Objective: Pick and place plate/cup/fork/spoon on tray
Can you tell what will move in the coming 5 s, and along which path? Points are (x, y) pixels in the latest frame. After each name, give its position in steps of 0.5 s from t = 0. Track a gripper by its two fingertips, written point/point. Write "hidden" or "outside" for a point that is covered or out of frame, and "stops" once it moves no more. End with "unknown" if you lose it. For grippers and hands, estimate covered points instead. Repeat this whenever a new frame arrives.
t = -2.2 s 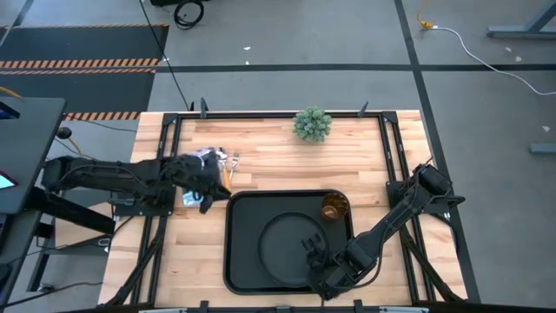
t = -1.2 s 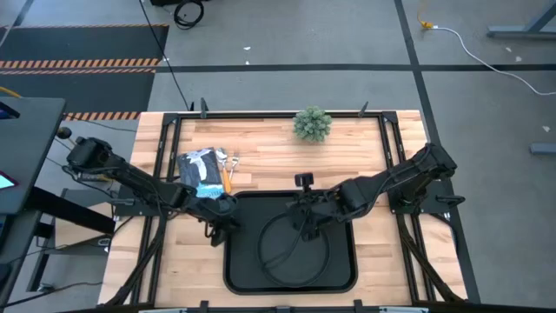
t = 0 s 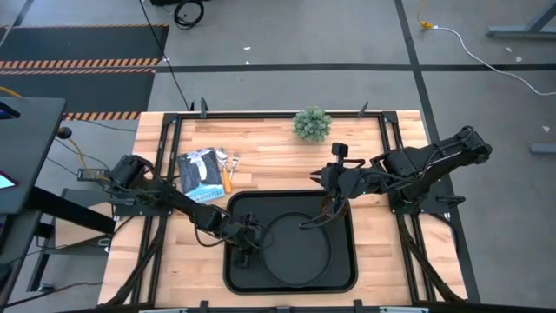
round black plate: (296, 250) (302, 250) (306, 250) (307, 250) (313, 253) stops
robot's left gripper: (260, 247)/(260, 251) (267, 243)/(267, 247) (270, 240)/(270, 244) (269, 235)/(269, 239) (273, 237)/(273, 241) (257, 214)/(257, 218) (241, 185)/(243, 189) (235, 172)/(239, 181) (226, 164)/(230, 172) (220, 162)/(225, 168) (218, 164)/(224, 169)

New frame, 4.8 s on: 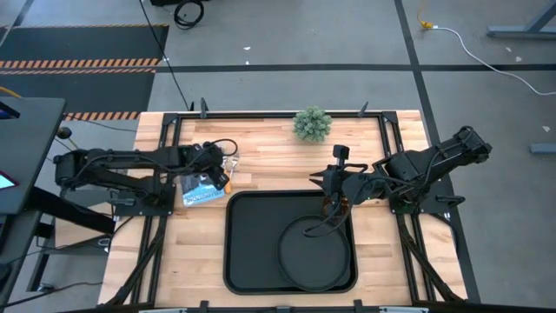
fork with orange handle: (233, 168) (233, 168) (233, 168) hidden hidden hidden hidden hidden (244, 163) (251, 160) (263, 164)
robot's left gripper: (219, 164)/(224, 170) (217, 166)/(223, 170) (224, 166)/(231, 168) (227, 168)/(234, 170) (230, 165)/(237, 167) (229, 166)/(236, 169) (229, 167)/(236, 170) (231, 169)/(234, 170) (240, 169)/(240, 169) (254, 160)/(254, 161) (261, 161)/(261, 161)

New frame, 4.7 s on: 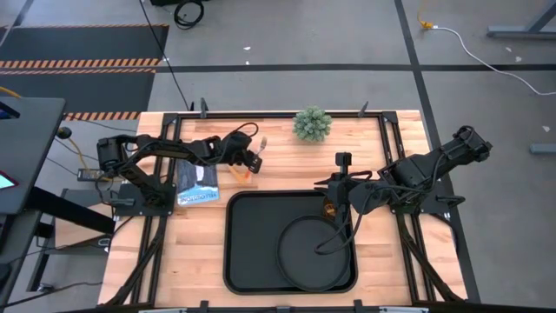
fork with orange handle: (255, 158) (268, 168) (269, 207) (268, 228) (272, 239) (268, 247) (261, 252) (264, 250) stops
robot's left gripper: (258, 156)/(258, 156) (271, 167)/(271, 168) (273, 213)/(273, 213) (267, 225)/(267, 225) (271, 225)/(271, 226) (266, 240)/(267, 240) (265, 244)/(265, 244) stops
robot's right gripper: (315, 188)/(315, 184) (314, 188)/(315, 184) (315, 188)/(315, 185) (313, 192)/(313, 188) (314, 194)/(314, 190) (317, 198)/(316, 194) (316, 198)/(316, 194) (316, 198)/(316, 194) (322, 203)/(321, 199) stops

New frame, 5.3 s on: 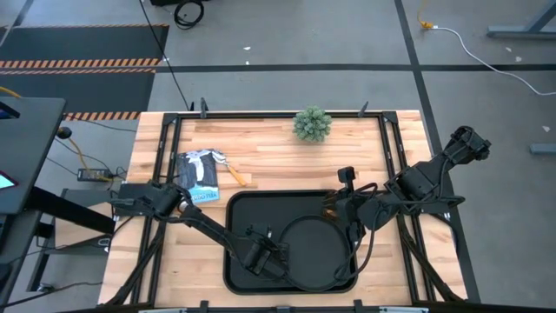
robot's left gripper: (266, 245)/(269, 246) (261, 239)/(265, 239) (254, 205)/(257, 206) (237, 179)/(239, 180) (227, 179)/(228, 179) (230, 168)/(237, 167) (229, 170)/(236, 167) (229, 172)/(236, 168) (231, 172)/(233, 171) stops

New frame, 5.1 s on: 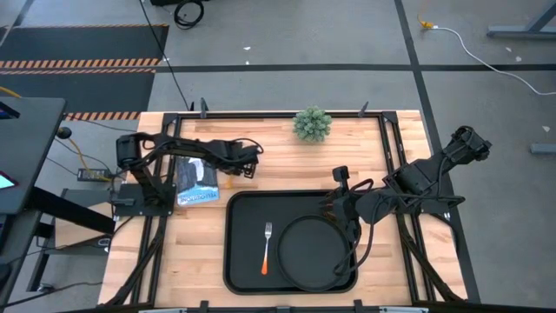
spoon with yellow-orange handle: (233, 166) (241, 170) (248, 197) (248, 229) (248, 238) (248, 243) stops
robot's left gripper: (234, 168)/(236, 169) (243, 172)/(245, 172) (248, 200)/(250, 200) (248, 233)/(250, 233) (251, 247)/(253, 248) (246, 249)/(249, 250) (246, 249)/(252, 250) (242, 246)/(252, 248) (240, 243)/(250, 244) (250, 220)/(257, 224) (253, 189)/(257, 194)
robot's right gripper: (318, 208)/(317, 204) (323, 204)/(322, 201) (328, 194)/(328, 190) (331, 192)/(331, 188) (331, 192)/(331, 188) (332, 195)/(331, 191) (331, 195)/(331, 192) (331, 196)/(331, 192) (331, 197)/(331, 193) (334, 205)/(333, 202) (337, 207)/(337, 206)

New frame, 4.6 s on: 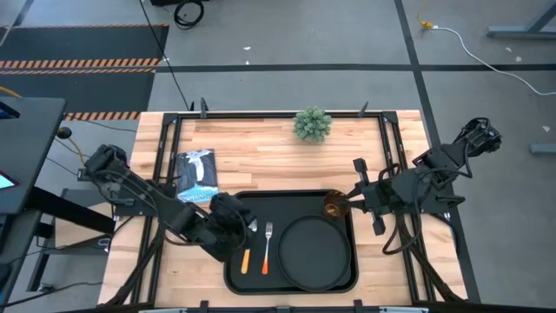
robot's left gripper: (251, 212)/(257, 217) (255, 188)/(259, 194) (257, 184)/(259, 190) (258, 174)/(260, 180) (233, 159)/(235, 165) (214, 156)/(216, 161) (204, 154)/(206, 159) (200, 160)/(200, 165) (204, 175)/(202, 181) (204, 200)/(201, 205) (205, 200)/(202, 205)
robot's right gripper: (335, 205)/(335, 203) (337, 207)/(337, 206) (346, 195)/(346, 195) (350, 179)/(350, 179) (350, 171)/(350, 171) (349, 163)/(349, 163) stops

